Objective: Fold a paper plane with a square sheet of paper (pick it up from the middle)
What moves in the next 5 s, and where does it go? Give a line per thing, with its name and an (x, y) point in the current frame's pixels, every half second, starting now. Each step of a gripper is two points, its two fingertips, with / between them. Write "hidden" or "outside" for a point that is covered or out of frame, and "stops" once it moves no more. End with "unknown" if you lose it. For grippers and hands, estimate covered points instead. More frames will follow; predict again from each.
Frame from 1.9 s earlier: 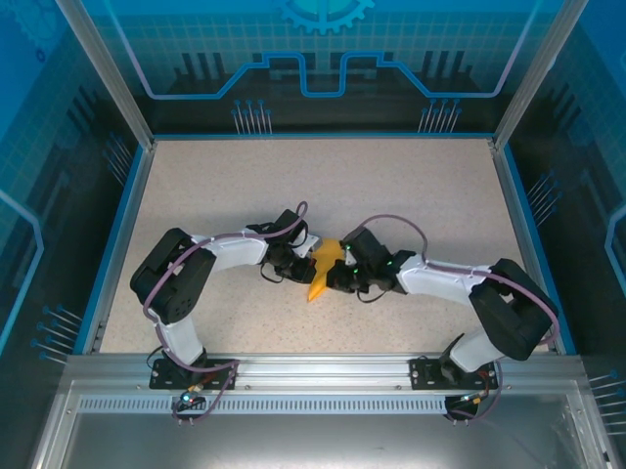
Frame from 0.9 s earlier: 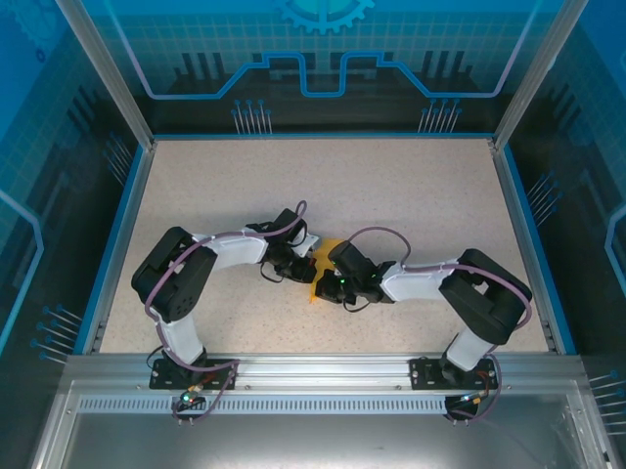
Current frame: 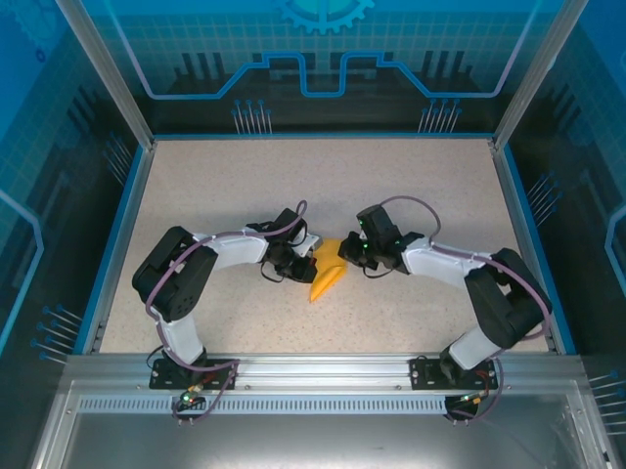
robot's right gripper: (341, 253)/(343, 254) (336, 258)/(337, 258) (336, 258)/(337, 259) (336, 257)/(338, 257) (331, 276)/(332, 276) (314, 295)/(314, 295) (311, 295)/(311, 295) (311, 296)/(312, 297) (309, 298)/(310, 299) (315, 290)/(317, 290) (320, 291)/(321, 292)

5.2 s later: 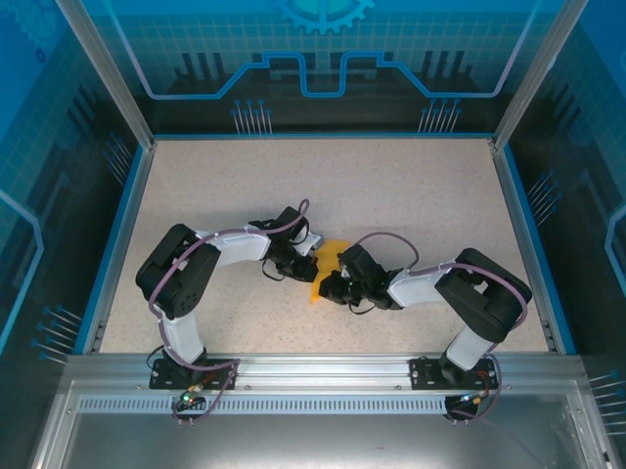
robot's right gripper: (320, 291)/(321, 292) (327, 280)/(328, 281) (330, 275)/(331, 276) (335, 274)/(337, 274) (344, 266)/(345, 267) (346, 270)/(347, 271) (339, 272)/(340, 273) (335, 269)/(337, 270) (310, 298)/(312, 298) (309, 300)/(311, 300) (310, 293)/(312, 294)

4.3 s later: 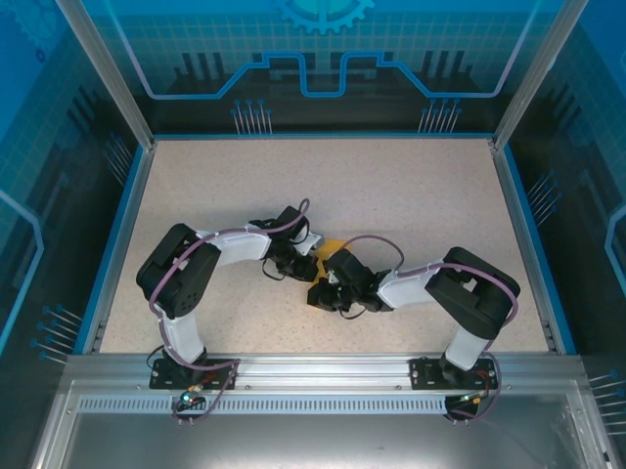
robot's left gripper: (314, 279)/(314, 279) (314, 280)/(314, 280) (314, 280)/(314, 280) (314, 280)/(314, 280) (314, 280)/(314, 280) (314, 279)/(314, 280) (307, 257)/(316, 259) (322, 278)/(324, 279) (316, 278)/(317, 278) (314, 280)/(316, 281) (312, 274)/(320, 277)
robot's right gripper: (308, 301)/(310, 301) (312, 288)/(314, 289) (313, 287)/(316, 288) (327, 281)/(329, 282) (336, 267)/(339, 269) (339, 271)/(341, 272) (340, 270)/(344, 272) (346, 272)/(353, 276) (338, 274)/(346, 278) (334, 271)/(342, 276) (331, 272)/(335, 274)

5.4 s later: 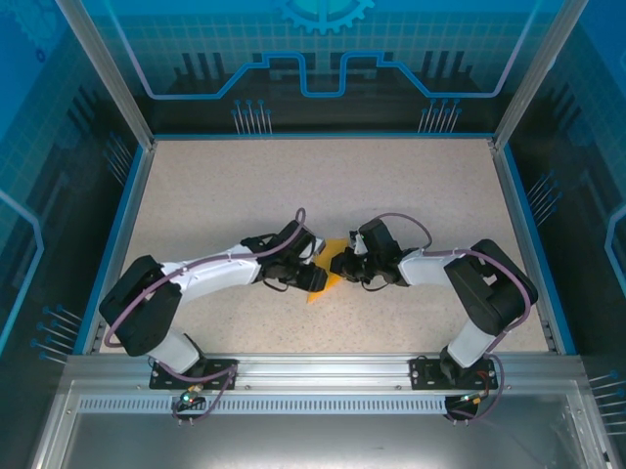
robot's left gripper: (310, 280)/(322, 284) (313, 286)/(326, 290) (312, 289)/(325, 294) (312, 288)/(320, 290) (312, 287)/(318, 289) (308, 288)/(316, 290) (308, 288)/(314, 290) (309, 286)/(315, 288) (309, 286)/(314, 288) (308, 286)/(312, 288) (308, 288)/(309, 288)

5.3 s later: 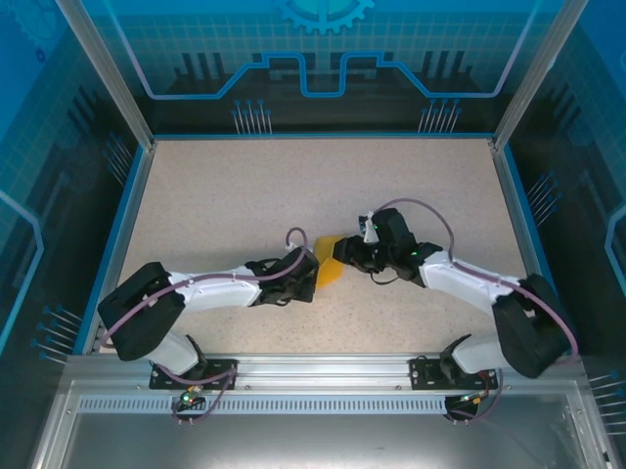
robot's right gripper: (333, 254)/(342, 258) (331, 271)/(336, 272) (317, 269)/(319, 269) (311, 267)/(313, 268) (314, 267)/(316, 268) (316, 266)/(319, 267) (313, 267)/(315, 268) (314, 265)/(317, 266) (316, 260)/(318, 261) (312, 266)/(315, 267) (316, 260)/(319, 261)

